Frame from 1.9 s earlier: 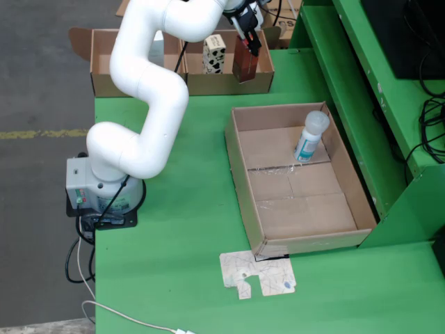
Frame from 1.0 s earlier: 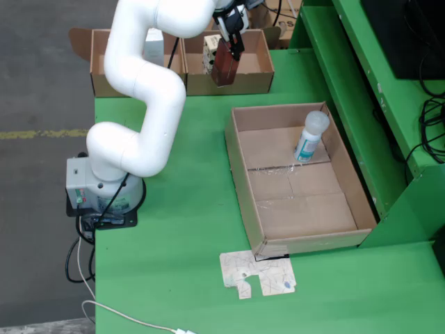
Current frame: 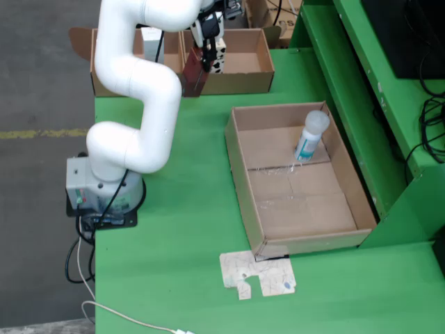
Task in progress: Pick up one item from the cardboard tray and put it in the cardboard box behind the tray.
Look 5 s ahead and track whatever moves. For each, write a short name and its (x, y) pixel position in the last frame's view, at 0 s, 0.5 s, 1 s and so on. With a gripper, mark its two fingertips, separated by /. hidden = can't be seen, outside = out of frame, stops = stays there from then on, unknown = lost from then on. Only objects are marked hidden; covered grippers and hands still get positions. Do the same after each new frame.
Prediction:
dark red carton: (195, 72) (188, 77) (181, 80) (176, 74) (174, 66) (172, 54) (172, 41) (176, 32) (181, 28) (185, 25) (187, 22)
robot gripper: (207, 72)/(206, 62) (198, 76)/(198, 67) (191, 79)/(191, 69) (187, 73)/(185, 64) (184, 67)/(183, 57) (183, 55)/(181, 45) (183, 40)/(180, 32) (186, 30)/(182, 23) (190, 25)/(186, 19) (193, 22)/(188, 15) (194, 17)/(189, 11)

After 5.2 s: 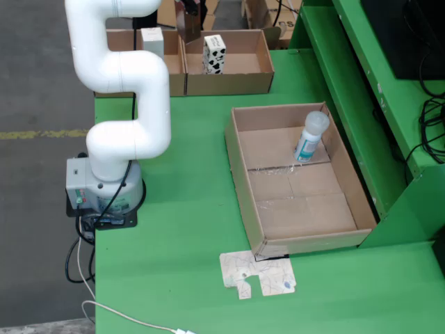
dark red carton: (188, 20) (184, 20) (179, 19) (174, 19) (172, 20) (173, 20) (175, 20) (178, 23) (179, 28) stops
robot gripper: (195, 15)/(191, 9) (191, 15)/(186, 9) (186, 14)/(181, 8) (181, 14)/(176, 8) (179, 16)/(174, 9) (180, 16)/(175, 9) (182, 16)/(178, 10) (185, 19)/(180, 13) (186, 24)/(181, 18) stops

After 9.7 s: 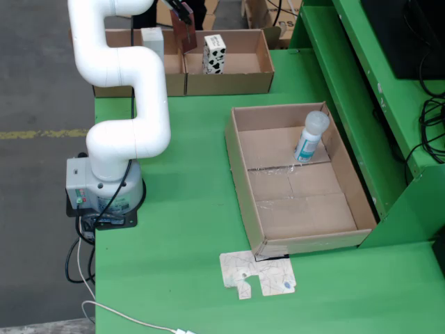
dark red carton: (184, 29) (177, 33) (171, 36) (169, 39) (168, 44) stops
robot gripper: (190, 24)/(185, 18) (183, 28)/(178, 22) (178, 31)/(173, 25) (175, 34)/(171, 28) (174, 40)/(169, 33) stops

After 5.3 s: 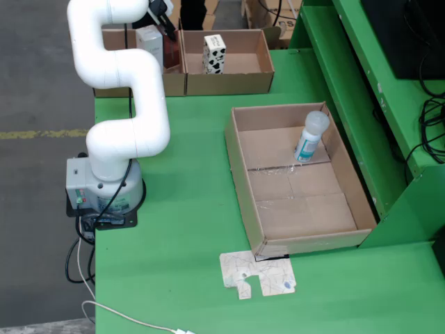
robot gripper: (175, 41)/(170, 34) (178, 44)/(169, 32) (180, 45)/(168, 31) (180, 45)/(168, 31) (180, 45)/(168, 30) (181, 44)/(168, 30) (189, 31)/(177, 19) (202, 19)/(189, 8) (201, 21)/(188, 8) (200, 22)/(188, 9) (192, 24)/(181, 11)

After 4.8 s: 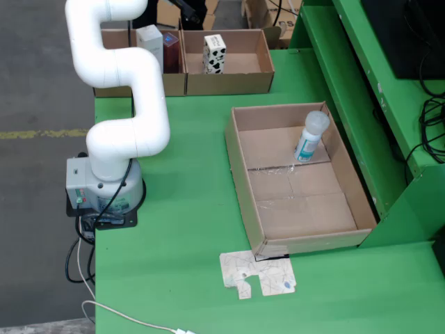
robot gripper: (199, 22)/(187, 10) (183, 27)/(173, 13) (167, 32)/(159, 17) (151, 36)/(145, 21) (138, 47)/(134, 31) (136, 57)/(134, 40) (150, 65)/(148, 47) (164, 74)/(162, 55) (177, 90)/(175, 70) (191, 96)/(189, 76) (216, 105)/(212, 84)

